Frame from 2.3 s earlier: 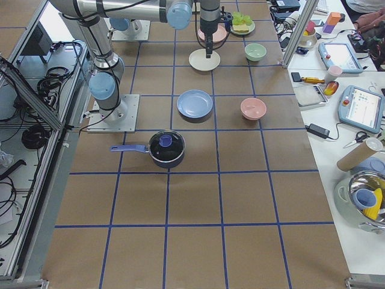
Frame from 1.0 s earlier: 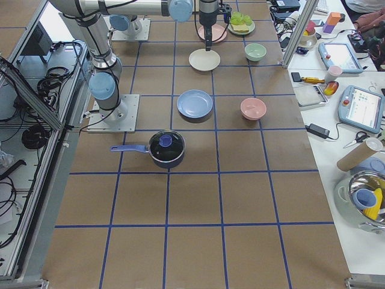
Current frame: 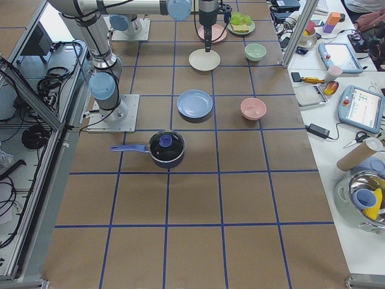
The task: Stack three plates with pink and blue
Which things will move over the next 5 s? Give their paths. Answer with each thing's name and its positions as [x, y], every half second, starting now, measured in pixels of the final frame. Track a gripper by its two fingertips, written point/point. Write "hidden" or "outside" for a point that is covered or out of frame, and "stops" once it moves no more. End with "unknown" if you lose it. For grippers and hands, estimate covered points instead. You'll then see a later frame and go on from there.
blue plate: [195, 104] [195, 104] [195, 104] [195, 104] [195, 104] [195, 104] [195, 104] [197, 102] [201, 99] [205, 96] [208, 93]
robot's left gripper: outside outside outside outside outside outside outside [206, 4]/[208, 12] [214, 24]/[215, 32] [213, 34]/[214, 41] [212, 40]/[213, 42]
robot's right gripper: [207, 39]/[208, 51] [209, 43]/[209, 55] [210, 66]/[209, 79] [207, 91]/[206, 105] [199, 105]/[199, 119] [197, 109]/[197, 121] [196, 112]/[196, 122] [196, 117]/[196, 118] [199, 115]/[199, 116] [206, 110]/[206, 111] [209, 106]/[209, 106]

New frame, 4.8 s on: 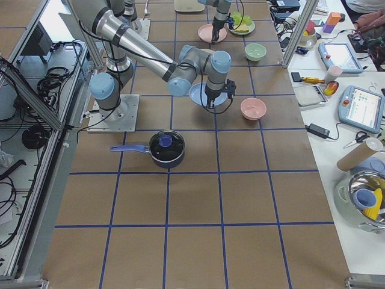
blue plate: [208, 94] [209, 92] [209, 90] [210, 90] [210, 89] [211, 86] [212, 83] [210, 75] [207, 67] [205, 59] [205, 58]
pink plate: [212, 33] [213, 33] [213, 34] hidden hidden hidden hidden hidden hidden [205, 60] [205, 60]
robot's left gripper: [212, 39]/[213, 42] [213, 40]/[213, 41] [214, 39]/[214, 39] [211, 49]/[211, 49] [207, 58]/[207, 59] [207, 61]/[207, 61] [210, 50]/[213, 57] [214, 22]/[216, 32] outside/[208, 5] outside/[205, 2] outside/[205, 2]
robot's right gripper: [209, 107]/[209, 107] [208, 105]/[208, 106] [210, 102]/[210, 103] [210, 102]/[210, 102] [211, 102]/[211, 102] [212, 101]/[212, 101] [212, 97]/[212, 97] [208, 85]/[207, 86] [202, 72]/[202, 73] [200, 67]/[200, 67] [200, 64]/[200, 65]

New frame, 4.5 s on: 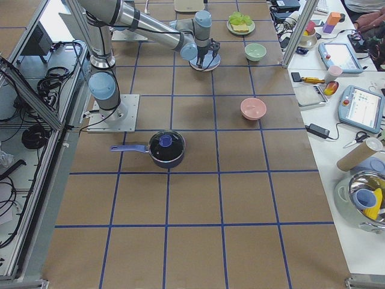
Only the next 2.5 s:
robot's right gripper: [200, 66]/[200, 67] [200, 64]/[200, 64] [210, 59]/[208, 68] [222, 60]/[222, 72] [213, 45]/[215, 57] [211, 39]/[212, 51]

